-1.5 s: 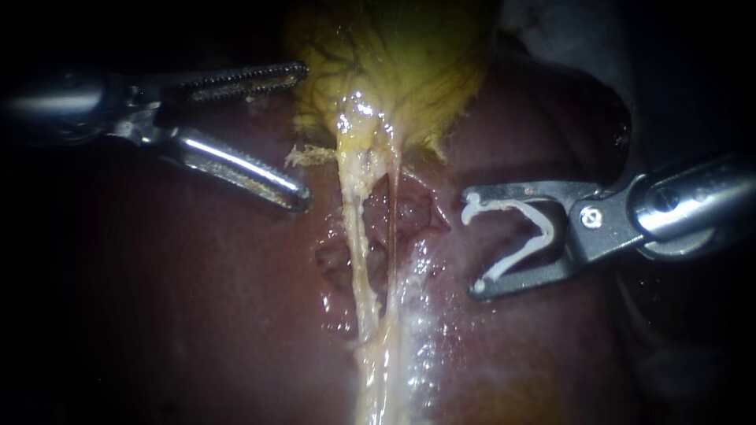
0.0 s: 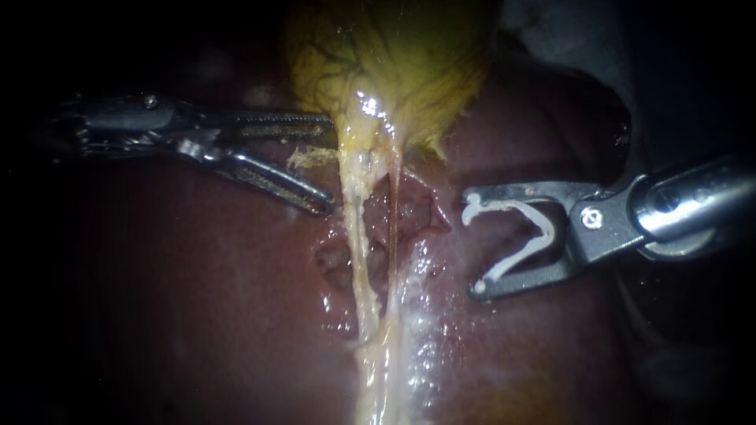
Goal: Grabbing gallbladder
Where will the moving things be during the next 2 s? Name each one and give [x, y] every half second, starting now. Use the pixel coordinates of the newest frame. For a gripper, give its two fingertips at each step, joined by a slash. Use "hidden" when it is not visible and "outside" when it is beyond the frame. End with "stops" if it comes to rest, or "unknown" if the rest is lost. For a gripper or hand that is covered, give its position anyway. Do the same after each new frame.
left gripper: [335, 125]/[334, 210] [347, 151]/[346, 189] [350, 164]/[348, 174] [338, 159]/[337, 170] [303, 129]/[303, 142]

